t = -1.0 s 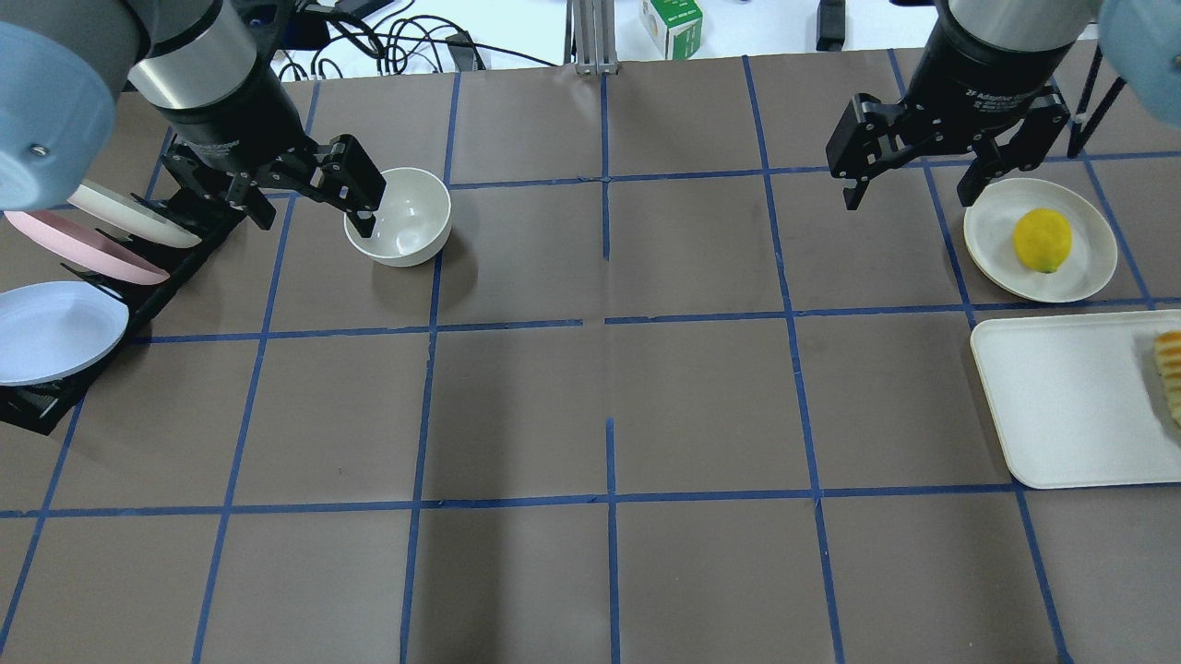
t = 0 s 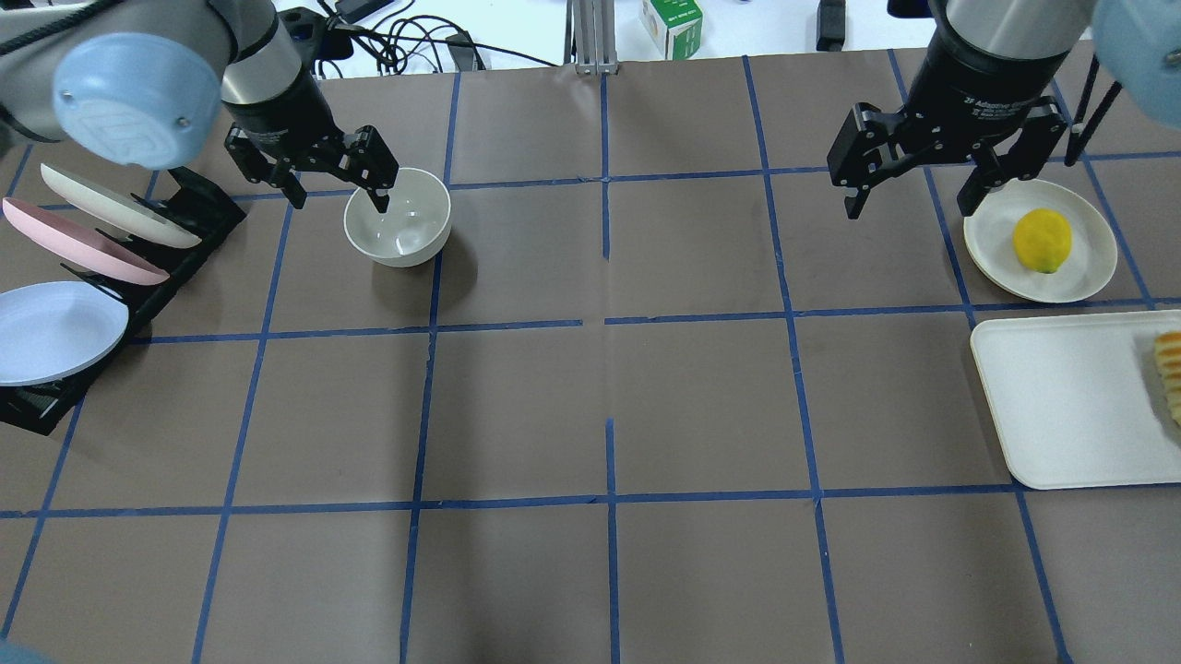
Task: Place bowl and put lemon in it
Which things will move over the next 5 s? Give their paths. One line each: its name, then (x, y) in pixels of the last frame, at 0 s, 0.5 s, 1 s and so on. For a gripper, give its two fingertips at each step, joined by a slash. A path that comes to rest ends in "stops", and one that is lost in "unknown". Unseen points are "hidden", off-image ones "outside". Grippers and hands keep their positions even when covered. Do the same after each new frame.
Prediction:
white bowl: (399, 216) (399, 216) (403, 216) (407, 216) (424, 220) (512, 242) (589, 278) (603, 292) stops
yellow lemon: (1043, 240) (1043, 240) (1043, 240) (1043, 240) (1043, 240) (1043, 242) (1052, 238) (1043, 217) (942, 195) (796, 214) (650, 233)
robot's left gripper: (305, 203)/(380, 206) (312, 212)/(373, 213) (344, 224)/(397, 223) (356, 230)/(386, 229) (368, 221)/(368, 221) (449, 237)/(449, 237) (538, 295)/(538, 295) (553, 305)/(553, 305) (468, 250)/(525, 239) (312, 214)/(397, 214) (282, 229)/(372, 231)
robot's right gripper: (853, 212)/(956, 209) (934, 175)/(1032, 177) (1017, 180)/(1104, 181) (1035, 219)/(1110, 215) (1033, 233)/(1104, 226) (1016, 243)/(1080, 238) (1028, 245)/(1072, 242) (1030, 223)/(1077, 221) (912, 201)/(965, 203) (729, 212)/(781, 215) (619, 236)/(668, 240)

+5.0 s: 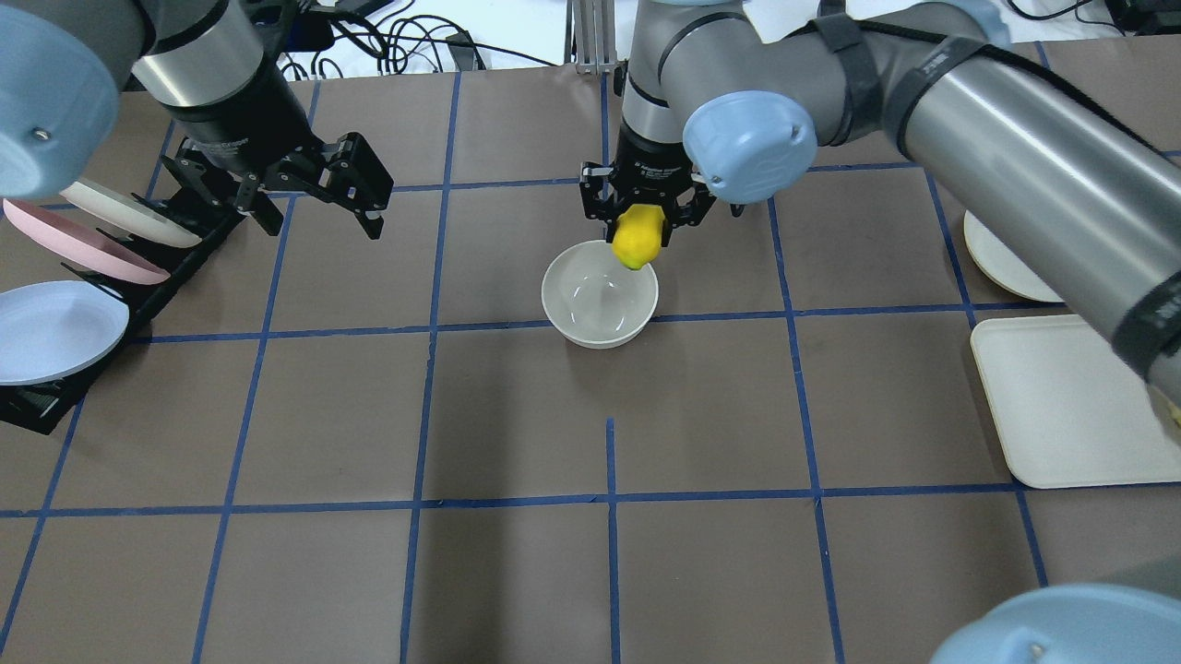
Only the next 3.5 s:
yellow lemon: (637, 234) (614, 264) (599, 279) (595, 294) (596, 307) stops
robot's right gripper: (614, 239)/(662, 243) (590, 271)/(635, 274) (575, 287)/(619, 291) (574, 302)/(616, 306) (576, 310)/(618, 314) (571, 306)/(632, 310) (597, 250)/(669, 257) (750, 193)/(836, 209)

